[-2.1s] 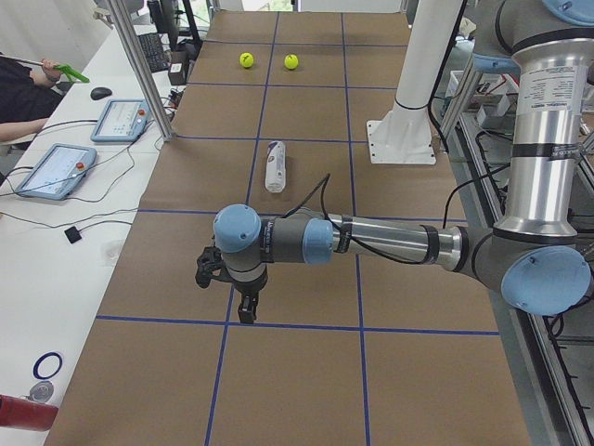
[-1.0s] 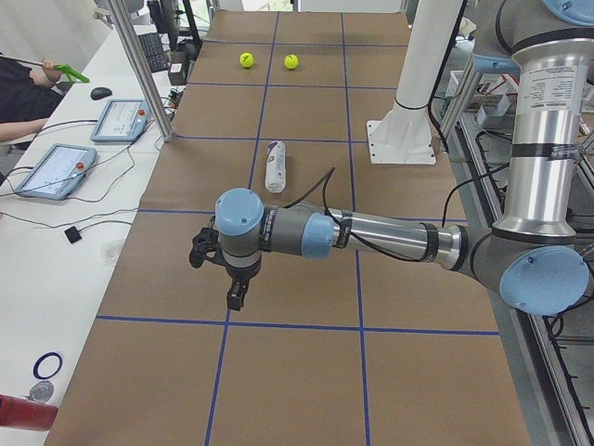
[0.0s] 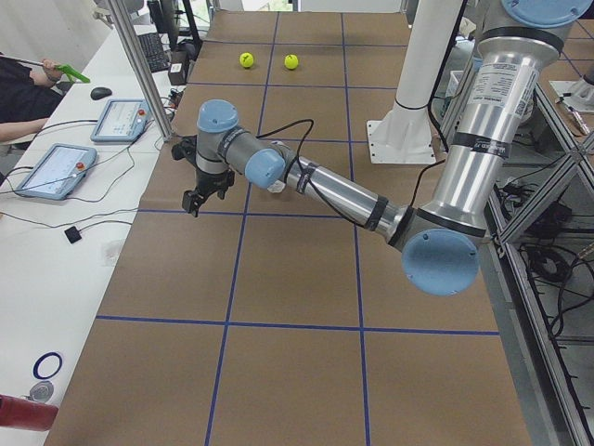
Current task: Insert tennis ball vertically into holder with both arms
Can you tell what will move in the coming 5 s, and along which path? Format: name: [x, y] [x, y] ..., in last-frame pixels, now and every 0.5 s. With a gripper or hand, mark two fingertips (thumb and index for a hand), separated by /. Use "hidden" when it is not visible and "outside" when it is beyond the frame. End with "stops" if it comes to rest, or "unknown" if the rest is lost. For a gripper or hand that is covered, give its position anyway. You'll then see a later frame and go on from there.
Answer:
robot's left gripper: [196, 215]/[220, 200] [208, 162]/[233, 153] [229, 138]/[252, 131] [240, 134]/[263, 131] [251, 134]/[273, 133] [258, 137]/[279, 138] [259, 140]/[281, 141] [264, 141]/[285, 142] [265, 145]/[287, 146] [266, 147]/[287, 147] [266, 150]/[287, 151]

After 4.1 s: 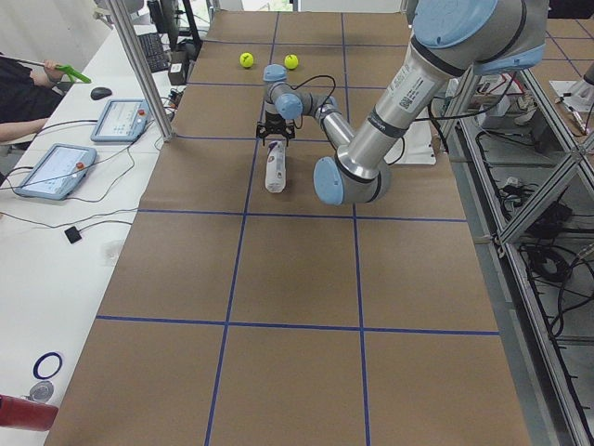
white tennis ball can: [276, 166] [275, 166] [274, 166] [273, 166] [270, 158] [268, 146] [267, 133] [263, 124] [260, 115] [264, 117] [267, 120]
robot's left gripper: [266, 145]/[287, 146] [266, 147]/[287, 148] [266, 150]/[287, 151] [265, 150]/[284, 151] [262, 146]/[279, 148] [259, 123]/[276, 125] [248, 94]/[265, 93] [243, 90]/[259, 85] [246, 95]/[262, 86] [256, 100]/[270, 90] [257, 99]/[272, 90]

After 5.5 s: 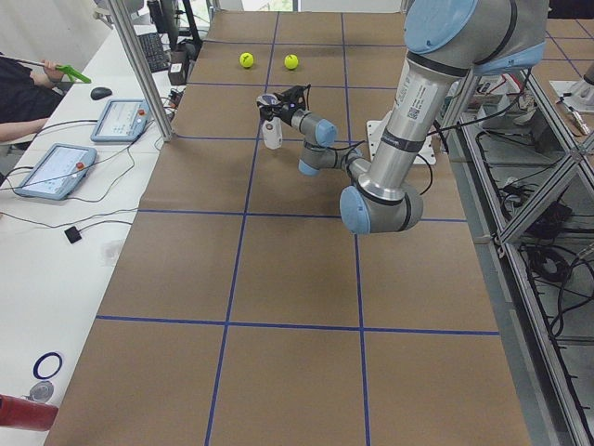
robot's left gripper: [259, 103]/[274, 95] [261, 102]/[276, 95] [261, 104]/[275, 96] [261, 105]/[275, 98] [261, 107]/[275, 99] [260, 108]/[276, 99] [261, 108]/[277, 99] [261, 104]/[278, 95] [258, 95]/[277, 85] [253, 98]/[271, 89] [248, 115]/[266, 105]

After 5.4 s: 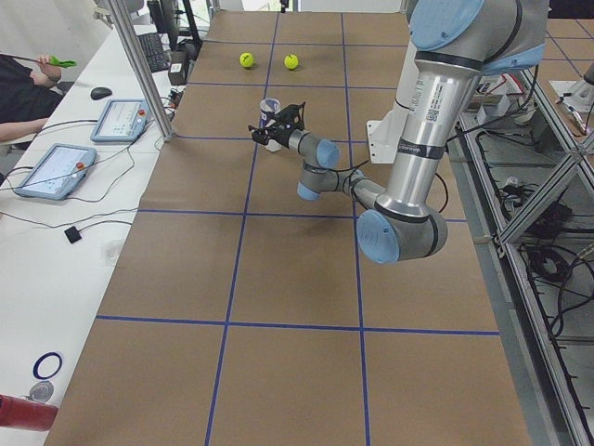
green-handled reacher tool: [48, 61] [49, 60] [49, 59] [50, 58] [52, 61] [55, 64] [58, 68] stops
person's left hand: [49, 58]/[52, 65] [47, 56]/[50, 64] [46, 55]/[49, 63] [44, 53]/[48, 61] [47, 55]/[50, 64] [51, 58]/[53, 67] [55, 60]/[56, 70] [57, 61]/[57, 70] stops
robot's left gripper: [250, 127]/[268, 115] [267, 142]/[285, 130] [276, 151]/[294, 139] stops
robot's right gripper: [284, 16]/[288, 11] [285, 17]/[288, 13] [287, 28]/[290, 21] [292, 48]/[292, 40] [291, 55]/[290, 47] [292, 62]/[290, 54] [292, 66]/[291, 57] [291, 69]/[290, 60] [292, 69]/[290, 60] [292, 70]/[291, 62] [289, 66]/[288, 60]

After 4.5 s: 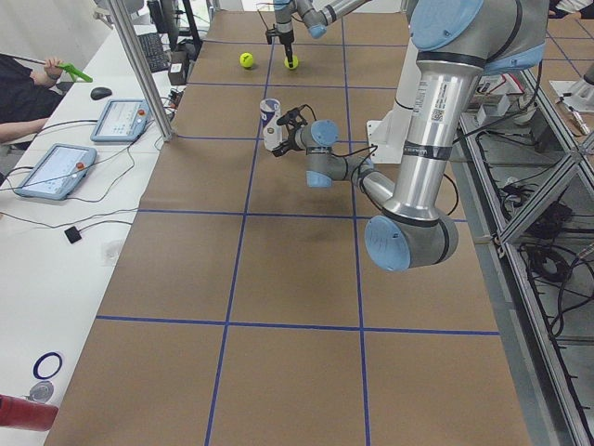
yellow tennis ball: [291, 61] [284, 54] [277, 47] [270, 43] [264, 40] [261, 39] stops
green-handled reacher tool: [58, 68] [58, 68] [58, 69] [58, 69] [58, 69] [58, 68] [55, 66] [51, 63] [36, 63] [20, 63] [11, 62]
person's left hand: [60, 61]/[60, 71] [60, 62]/[61, 71] [60, 63]/[62, 72] [60, 64]/[62, 72] [60, 64]/[62, 72] [60, 64]/[62, 72] [54, 61]/[56, 69] [47, 58]/[50, 65] [34, 52]/[34, 57] [21, 46]/[17, 49] [12, 44]/[5, 45]
robot's right gripper: [292, 70]/[291, 62] [288, 65]/[287, 59] [275, 52]/[275, 47] [267, 48]/[266, 44] [263, 46]/[262, 42] stops

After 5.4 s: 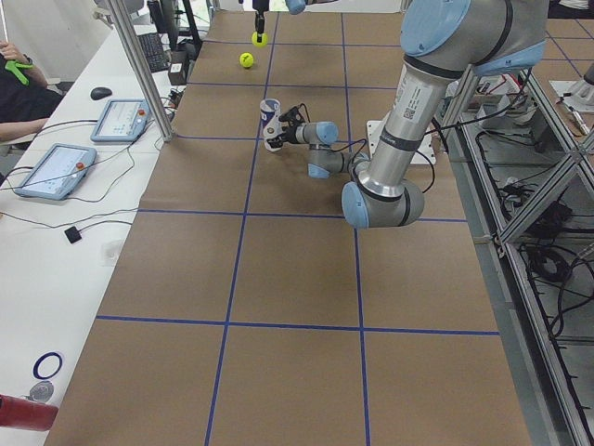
yellow tennis ball: [260, 39] [260, 38] [260, 37] [259, 40] [257, 44] [260, 54] [264, 64] [265, 73] [266, 82] [266, 86] [267, 90]
green-handled reacher tool: [12, 60] [15, 64] [17, 69] [20, 69] [22, 69] [23, 70] stops
person's left hand: [8, 46]/[3, 48] [10, 49]/[6, 53] [12, 53]/[9, 57] [14, 52]/[10, 57] [16, 50]/[12, 56] [17, 51]/[13, 57] [18, 52]/[14, 57] [16, 54]/[11, 59] [11, 57]/[6, 61] stops
robot's right gripper: [260, 45]/[259, 41] [260, 45]/[259, 41] [261, 44]/[259, 40] [260, 44]/[258, 41] [257, 50]/[255, 47] [258, 58]/[256, 57] [263, 72]/[262, 70] [265, 78]/[263, 76] [264, 87]/[263, 85] [266, 95]/[264, 92] [265, 96]/[264, 93]

